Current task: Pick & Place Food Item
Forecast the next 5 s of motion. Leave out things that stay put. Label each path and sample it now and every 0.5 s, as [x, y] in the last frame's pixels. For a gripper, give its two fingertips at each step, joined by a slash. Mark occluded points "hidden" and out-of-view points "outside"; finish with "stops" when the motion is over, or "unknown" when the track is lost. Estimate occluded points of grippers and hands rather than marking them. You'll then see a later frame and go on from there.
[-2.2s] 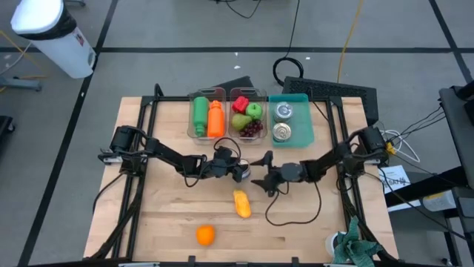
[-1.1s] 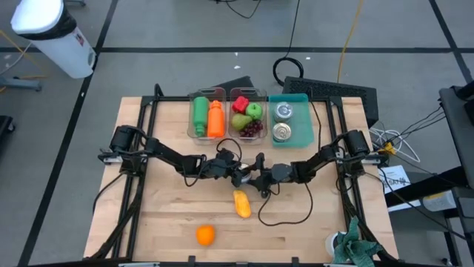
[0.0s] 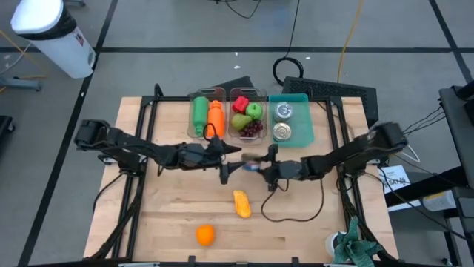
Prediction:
blue-labelled tin can: [251, 162] [282, 131] [283, 128] stops
robot's left gripper: [242, 149]/[246, 162] [238, 146]/[243, 159] [238, 146]/[243, 159] [237, 146]/[242, 159] [237, 147]/[242, 160] [237, 147]/[242, 160] [237, 151]/[241, 164] [224, 192]/[225, 205] [209, 219]/[214, 232] [202, 229]/[209, 244] [204, 229]/[209, 243]
robot's right gripper: [252, 168]/[252, 160] [283, 132]/[285, 124] [286, 128]/[288, 120] [283, 130]/[287, 118] [283, 133]/[288, 119] [285, 134]/[290, 120] [276, 149]/[280, 134] [271, 164]/[272, 147] stops

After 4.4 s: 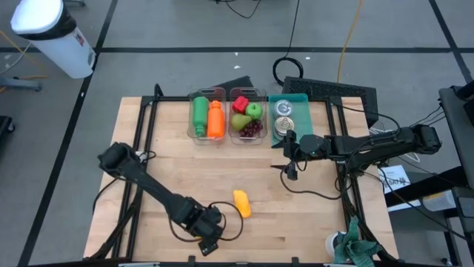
orange fruit: [205, 235] hidden hidden hidden hidden [162, 209] [166, 199] [170, 189] [177, 182] [187, 176] [204, 171]
robot's left gripper: [203, 228]/[209, 242] [203, 229]/[209, 244] [210, 227]/[212, 234] [214, 203]/[215, 207] [205, 193]/[207, 198] [161, 204]/[173, 218] [146, 201]/[160, 212] [147, 188]/[161, 197] [159, 185]/[172, 192] [172, 180]/[183, 188] [183, 175]/[196, 180]

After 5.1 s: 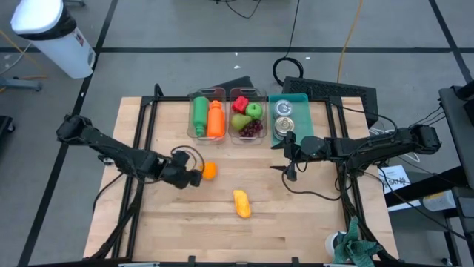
orange fruit: [208, 170] [221, 178] [232, 185] [232, 185] [233, 185] [241, 160] [251, 130] [254, 123] [255, 127] [257, 131] [257, 131]
robot's left gripper: [188, 173]/[200, 177] [210, 169]/[221, 175] [218, 160]/[228, 168] [218, 159]/[228, 168] [218, 157]/[228, 165] [221, 157]/[230, 165] [224, 156]/[232, 164] [225, 156]/[233, 163] stops
robot's right gripper: [270, 164]/[270, 147] [269, 165]/[270, 148] [251, 185]/[248, 167] [234, 191]/[229, 174] [233, 191]/[229, 178] [238, 172]/[235, 158] [252, 128]/[256, 114] [250, 129]/[254, 115] [250, 136]/[253, 118] [256, 187]/[250, 168] [260, 201]/[253, 182]

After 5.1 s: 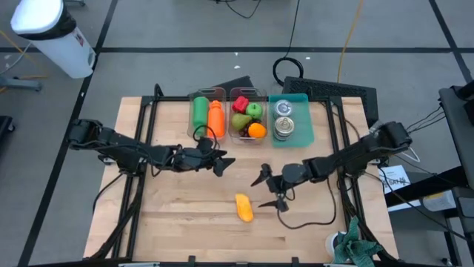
yellow mango: [244, 207] [244, 208] [244, 180] [244, 180] [244, 179] [244, 179] [247, 152] [250, 124] [252, 113] stops
robot's left gripper: [228, 152]/[235, 159] [227, 150]/[235, 158] [228, 154]/[235, 163] [228, 153]/[235, 164] [228, 152]/[235, 163] [227, 149]/[235, 159] [227, 149]/[235, 160] [226, 144]/[234, 155] [226, 144]/[234, 155] [226, 143]/[234, 154] [205, 143]/[208, 158]
robot's right gripper: [258, 205]/[251, 186] [245, 217]/[237, 200] [238, 192]/[238, 174] [241, 193]/[238, 175] [245, 186]/[238, 170] [242, 186]/[236, 171] [243, 179]/[240, 169] [245, 139]/[248, 128] [247, 112]/[253, 102] [247, 115]/[255, 102] [277, 125]/[284, 108]

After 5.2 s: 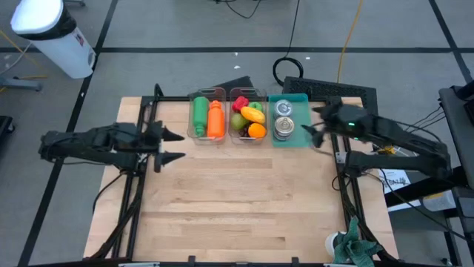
robot's left gripper: [188, 139]/[189, 154] [187, 144]/[187, 161] [187, 148]/[186, 164] stops
robot's right gripper: [300, 123]/[309, 108] [331, 127]/[339, 115] [329, 128]/[337, 116] [311, 134]/[316, 119] [300, 139]/[305, 125] [300, 159]/[298, 143] [297, 165]/[297, 149] [298, 163]/[299, 147] [298, 163]/[300, 145] stops

